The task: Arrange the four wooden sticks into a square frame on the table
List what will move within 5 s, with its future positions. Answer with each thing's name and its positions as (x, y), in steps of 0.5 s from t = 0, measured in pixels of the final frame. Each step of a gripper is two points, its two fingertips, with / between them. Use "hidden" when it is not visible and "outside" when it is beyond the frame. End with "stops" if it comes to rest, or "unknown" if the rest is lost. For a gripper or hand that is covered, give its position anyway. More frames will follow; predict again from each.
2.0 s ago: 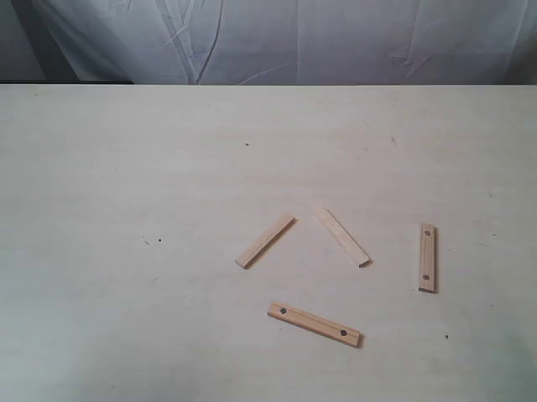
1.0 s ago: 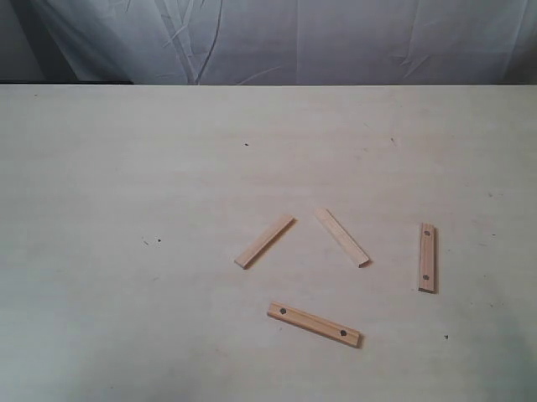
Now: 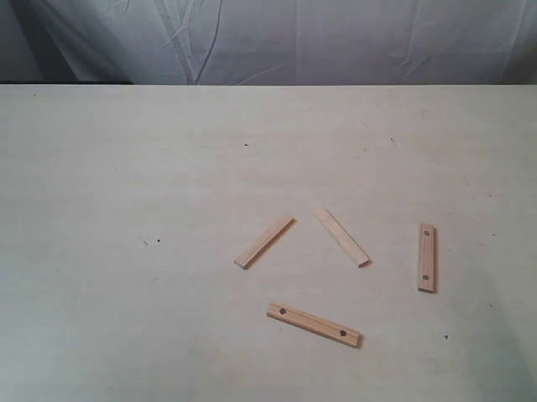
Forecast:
plain wooden stick: (265, 241) (265, 241) (265, 241) (267, 243) (268, 240) (268, 235) (268, 234) (268, 234) (268, 234) (287, 230) (301, 227)
robot's left gripper: outside outside (172, 155)/(173, 155) (260, 240)/(275, 249) (263, 239)/(274, 247) (296, 210)/(296, 211) (280, 216)/(283, 219) (264, 222)/(281, 242) (268, 229)/(278, 240) (297, 216)/(307, 227) (304, 223)/(312, 234)

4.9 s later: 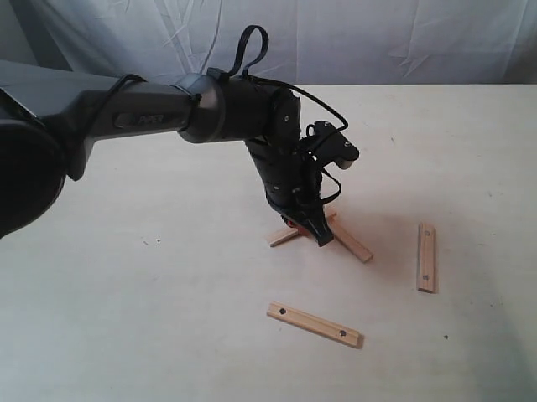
wooden stick with two dark dots: (427, 258) (427, 258) (427, 258) (427, 258) (427, 258) (420, 253) (408, 244) (409, 238) (392, 210) (352, 233) (332, 248)
robot's left gripper: (304, 223)/(312, 234) (305, 211)/(320, 229) (402, 216)/(414, 227) (414, 244)/(453, 263) (413, 246)/(451, 265) (405, 244)/(428, 260) (395, 239)/(421, 259) (401, 246)/(415, 256) (388, 208)/(402, 220) (332, 226)/(343, 240) (335, 262)/(346, 275)

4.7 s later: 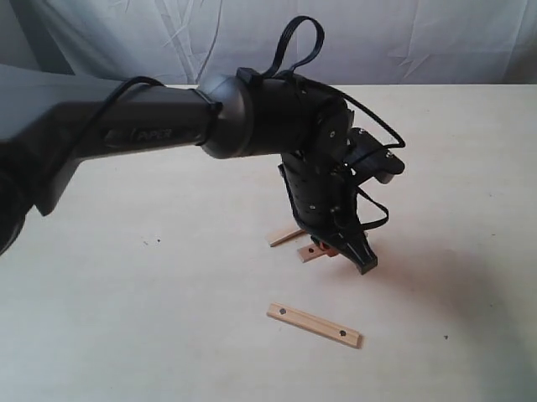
plain wooden stick: (303, 228) (303, 216) (303, 208) stops
wooden stick with two dark dots: (314, 324) (314, 324) (314, 324) (314, 324) (314, 324) (314, 324) (314, 324) (314, 324) (304, 287) (288, 232) (299, 225)
robot's left gripper: (329, 244)/(340, 257) (332, 254)/(342, 268) (311, 241)/(323, 266) (218, 151)/(218, 151) (66, 130)/(67, 131) (16, 175)/(17, 176) (10, 169)/(10, 170) stops
robot's right gripper: outside outside outside outside (405, 218)/(405, 218) (288, 297)/(297, 284) (293, 326)/(308, 295) (301, 334)/(314, 303) (306, 331)/(312, 316) (268, 249)/(280, 238) (281, 233)/(295, 227)

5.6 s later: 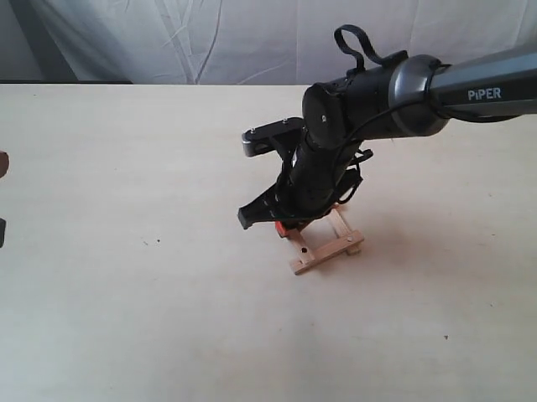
robot's left gripper: (5, 168)/(6, 168) (1, 167)/(2, 167) (1, 167)/(2, 167) (8, 205)/(8, 205) (10, 248)/(11, 248) stops
robot's right gripper: (279, 234)/(293, 228) (275, 227)/(290, 224) (265, 219)/(295, 213) (297, 199)/(297, 199) (431, 211)/(431, 211) (497, 169)/(497, 169) (513, 156)/(513, 156) outside outside outside outside

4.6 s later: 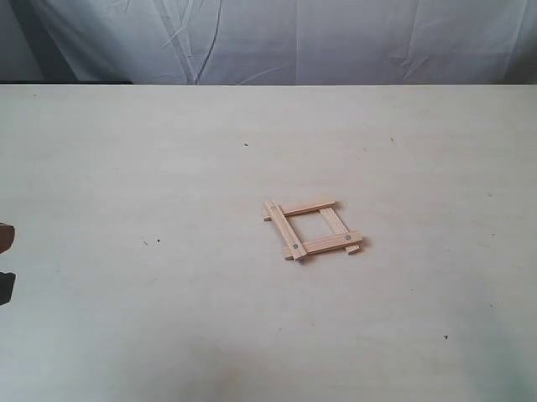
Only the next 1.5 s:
robot's left gripper: (10, 244)/(10, 244) (10, 244)/(10, 244) outside outside

